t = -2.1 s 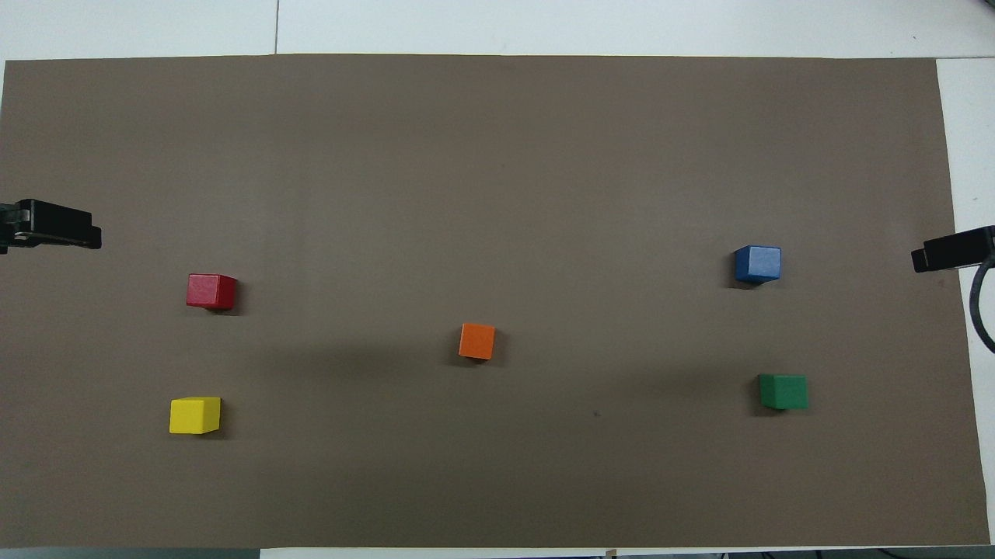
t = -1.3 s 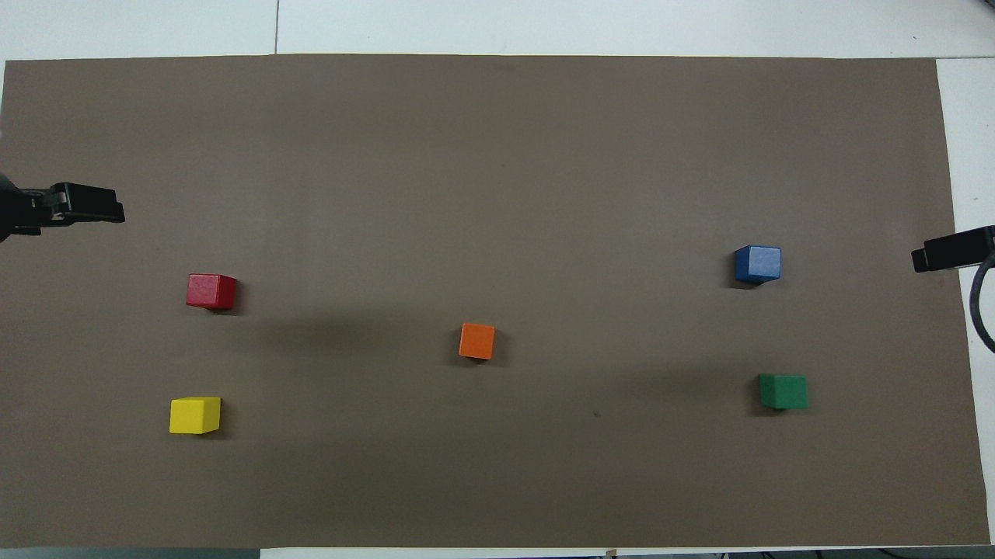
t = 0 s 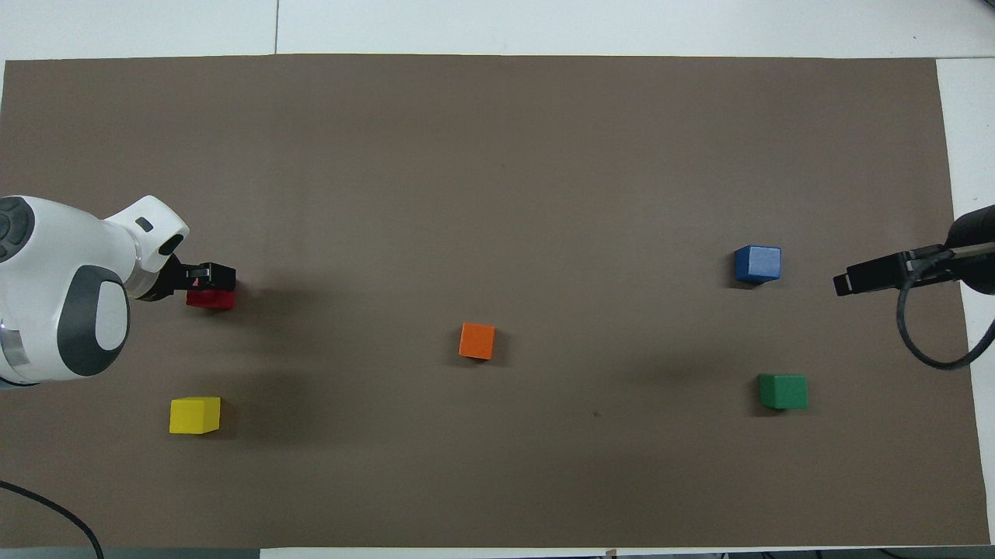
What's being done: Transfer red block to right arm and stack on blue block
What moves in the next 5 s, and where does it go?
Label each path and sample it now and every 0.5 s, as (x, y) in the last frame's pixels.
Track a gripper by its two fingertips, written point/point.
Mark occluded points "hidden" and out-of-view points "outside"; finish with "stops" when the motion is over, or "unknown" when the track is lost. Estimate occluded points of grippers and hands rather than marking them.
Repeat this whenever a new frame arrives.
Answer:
red block: (211, 292) (211, 292) (199, 290) (225, 281) (333, 270) (443, 298) (492, 322) (521, 335) (519, 337) (519, 338) (539, 325)
robot's left gripper: (228, 282)/(172, 286) (239, 285)/(186, 288) (211, 284)/(177, 291) (255, 258)/(231, 291) (360, 239)/(348, 286) (452, 269)/(453, 316) (516, 300)/(521, 347) (527, 308)/(534, 353) (529, 312)/(536, 356) (528, 312)/(535, 356) (444, 269)/(459, 351)
robot's right gripper: (920, 275)/(851, 285) (812, 279)/(770, 287) (735, 275)/(719, 280) (672, 282)/(682, 286) (604, 312)/(639, 320) (555, 332)/(603, 343) (530, 333)/(579, 345) (504, 331)/(555, 344) (498, 337)/(537, 347) (497, 341)/(530, 349) (497, 325)/(524, 332)

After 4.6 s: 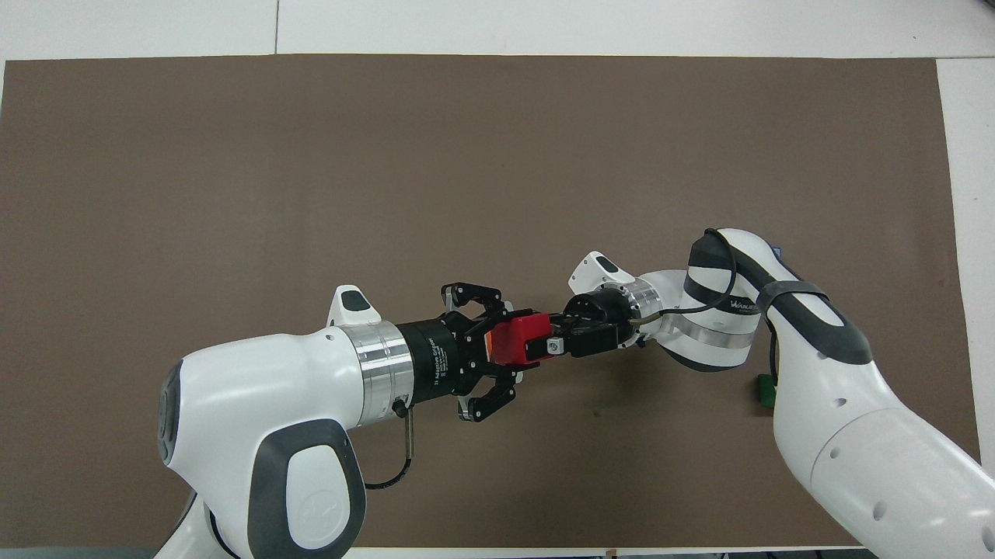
red block: (519, 339) (547, 320) (576, 301) (649, 295) (739, 266) (788, 250) (786, 254) stops
robot's left gripper: (523, 303)/(532, 359) (381, 268)/(390, 351) (218, 268)/(198, 343) (89, 221)/(37, 279) (104, 238)/(25, 268) (109, 225)/(27, 248) (128, 245)/(45, 265) (131, 231)/(48, 251) (121, 219)/(38, 239) (118, 220)/(34, 231) (124, 221)/(40, 229)
robot's right gripper: (497, 340)/(529, 348) (500, 320)/(526, 327) (554, 305)/(566, 312) (666, 295)/(657, 309) (781, 257)/(752, 270) (807, 244)/(772, 248) (806, 257)/(770, 256) (794, 263)/(760, 262) (795, 263)/(761, 261) (797, 263)/(764, 261) (804, 260)/(761, 257)

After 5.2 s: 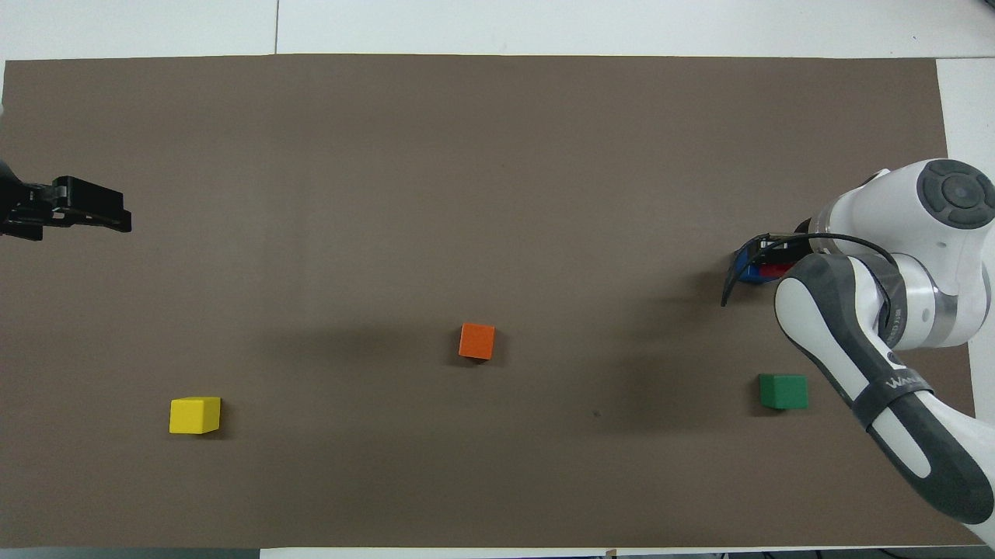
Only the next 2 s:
robot's right gripper: (810, 257)/(762, 253) (852, 227)/(784, 229) (922, 224)/(841, 236) (993, 268)/(902, 277) (993, 270)/(907, 274)

